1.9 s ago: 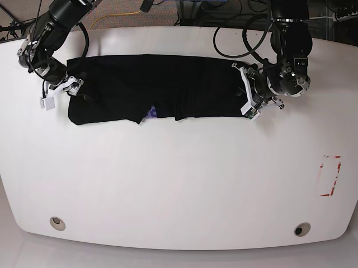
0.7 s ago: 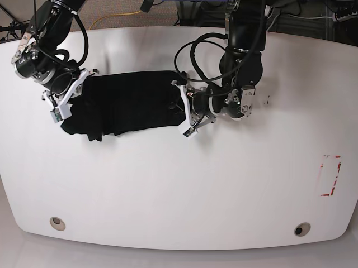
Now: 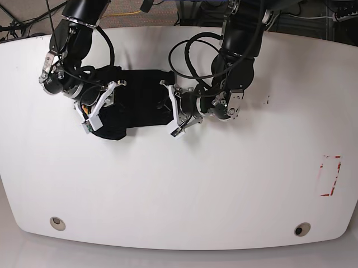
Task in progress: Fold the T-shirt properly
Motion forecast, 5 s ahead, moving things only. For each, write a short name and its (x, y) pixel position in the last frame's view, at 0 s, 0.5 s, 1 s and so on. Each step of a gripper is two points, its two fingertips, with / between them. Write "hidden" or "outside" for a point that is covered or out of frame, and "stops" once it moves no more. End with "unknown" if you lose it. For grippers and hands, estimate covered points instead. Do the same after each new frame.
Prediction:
black T-shirt with sun print: (129, 102) (129, 101) (134, 103) (134, 103) (136, 104) (136, 104) (136, 103) (138, 101) (153, 107) (178, 113) (186, 116)
robot's left gripper: (162, 107)/(158, 104) (161, 109)/(153, 102) (180, 124)/(171, 117) (229, 125)/(220, 119) (210, 122)/(201, 112) (175, 109)/(168, 96) (155, 93)/(151, 85) (160, 92)/(158, 88) (179, 130)/(177, 126) (217, 172)/(214, 169) (213, 146)/(210, 143)
robot's right gripper: (126, 113)/(121, 115) (149, 107)/(125, 121) (144, 106)/(119, 119) (160, 81)/(136, 94) (194, 76)/(171, 94) (132, 104)/(114, 113) (103, 135)/(97, 137) (102, 124)/(96, 126) (110, 95)/(104, 97) (159, 82)/(153, 86) (177, 86)/(172, 91)

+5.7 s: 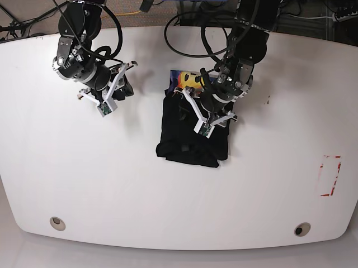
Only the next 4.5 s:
black T-shirt with sun print: (196, 120) (227, 130) (311, 116) (350, 101) stops
robot's left gripper: (200, 133)/(183, 125) (234, 136)/(219, 127) (329, 124)/(315, 118) outside/(353, 107) (344, 152)/(328, 143) (277, 148)/(257, 140) (261, 72)/(242, 65) (265, 11)/(248, 5) outside outside
robot's right gripper: (132, 97)/(125, 100) (131, 95)/(124, 98) (127, 100)/(121, 103) (123, 100)/(117, 104) (116, 113)/(110, 117) (109, 109)/(102, 112) (107, 56)/(100, 58) outside outside outside

